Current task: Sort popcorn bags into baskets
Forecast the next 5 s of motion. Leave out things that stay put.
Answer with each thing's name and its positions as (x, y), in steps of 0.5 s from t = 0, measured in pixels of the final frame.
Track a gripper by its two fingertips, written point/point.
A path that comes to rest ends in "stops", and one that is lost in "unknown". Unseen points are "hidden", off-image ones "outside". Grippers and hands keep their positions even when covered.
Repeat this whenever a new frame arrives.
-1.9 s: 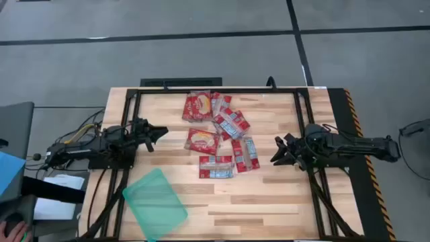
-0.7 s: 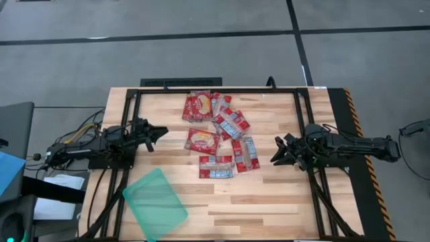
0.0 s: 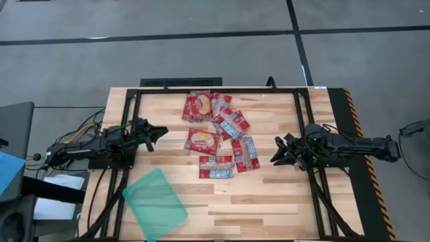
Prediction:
red popcorn bag, front side up: (202, 141) (202, 141) (202, 141) (202, 141) (202, 141) (202, 141) (201, 142) (202, 142) (200, 147) (180, 161) (156, 179)
robot's left gripper: (168, 128)/(168, 131) (165, 123)/(166, 125) (166, 124)/(166, 125) (184, 116)/(184, 121) (208, 119)/(211, 129) (206, 126)/(207, 135) (199, 137)/(199, 141) (200, 137)/(200, 137) (201, 140)/(201, 140) (182, 152)/(182, 152) (149, 172)/(149, 172)
robot's right gripper: (274, 165)/(270, 161) (274, 165)/(271, 161) (269, 157)/(267, 154) stops

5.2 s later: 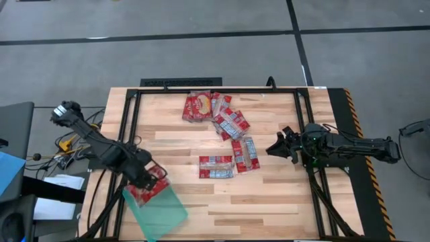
red popcorn bag, front side up: (201, 106) (201, 106) (201, 106) (201, 106) (201, 106) (201, 106) (201, 106) (201, 105) (203, 105) (206, 104) (210, 104)
robot's left gripper: (145, 179)/(145, 179) (142, 182)/(142, 182) (141, 183)/(141, 183) (141, 184)/(143, 185) (142, 181)/(149, 184) (172, 127)/(179, 129) (189, 104)/(199, 106) (194, 111)/(205, 111) (193, 107)/(203, 106) (196, 111)/(206, 110) (202, 111)/(204, 111)

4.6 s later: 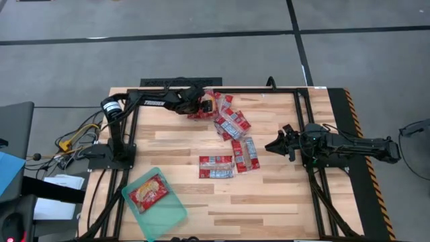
red popcorn bag, front side up: (206, 104) (211, 104) (213, 109) (194, 141) (170, 177) (164, 194) (162, 207) (162, 213) stops
robot's left gripper: (198, 111)/(208, 110) (204, 112)/(204, 112) (208, 114)/(208, 114) (186, 142)/(186, 142) (157, 180)/(157, 180) (144, 204)/(144, 204) (150, 207)/(150, 207) (155, 210)/(155, 211) (157, 205)/(160, 213) (174, 134)/(181, 137) (187, 109)/(199, 112)

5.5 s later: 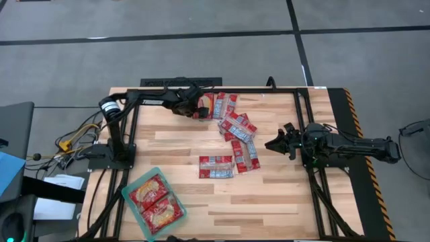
red popcorn bag, front side up: (203, 107) (204, 109) (206, 111) (197, 125) (170, 150) (155, 168) (152, 178) (149, 188) stops
robot's left gripper: (192, 114)/(204, 116) (196, 115)/(200, 115) (200, 117)/(200, 117) (192, 129)/(192, 129) (153, 159)/(153, 159) (134, 183)/(135, 183) (133, 190)/(133, 190) (132, 192)/(132, 192) (135, 191)/(135, 192) (135, 188)/(135, 189) (136, 188)/(137, 189)

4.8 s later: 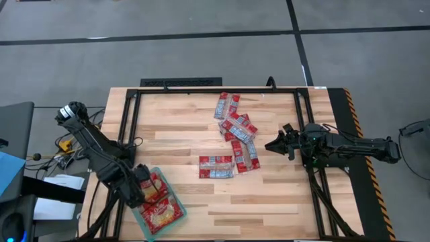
red popcorn bag, back side up: (236, 127) (236, 127) (236, 127) (236, 127) (236, 127) (236, 127) (236, 127) (232, 128) (229, 130) stops
robot's left gripper: (136, 187)/(137, 189) (136, 189)/(137, 191) (137, 189)/(139, 193) (150, 184)/(154, 191) (191, 130)/(198, 136) (229, 114)/(232, 127) (238, 123)/(235, 135) (238, 125)/(236, 133) (232, 130)/(232, 130) (230, 137)/(230, 137) (228, 132)/(228, 134)
robot's right gripper: (266, 149)/(265, 146) (266, 149)/(265, 146) (266, 149)/(265, 146) (266, 149)/(265, 146) (266, 149)/(265, 146) (266, 149)/(264, 146) (266, 149)/(265, 146) (266, 149)/(265, 146) (266, 149)/(265, 146) (266, 149)/(265, 146) (265, 137)/(265, 134)

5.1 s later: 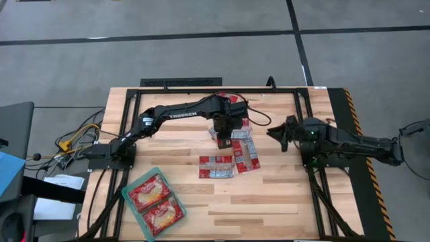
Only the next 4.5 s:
robot's left gripper: (225, 133)/(226, 136) (217, 124)/(220, 136) (222, 123)/(227, 131) (224, 135)/(228, 141) (236, 127)/(236, 131) (213, 134)/(210, 139) (220, 125)/(222, 128) (225, 125)/(227, 127) (225, 123)/(228, 125) (224, 123)/(228, 122)
robot's right gripper: (266, 134)/(267, 130) (260, 130)/(267, 125) (251, 128)/(258, 124) (248, 130)/(256, 127) (248, 127)/(255, 126) (247, 129)/(254, 127) (246, 130)/(253, 128) (244, 131)/(250, 129) (245, 131)/(247, 130) (244, 128)/(244, 128)

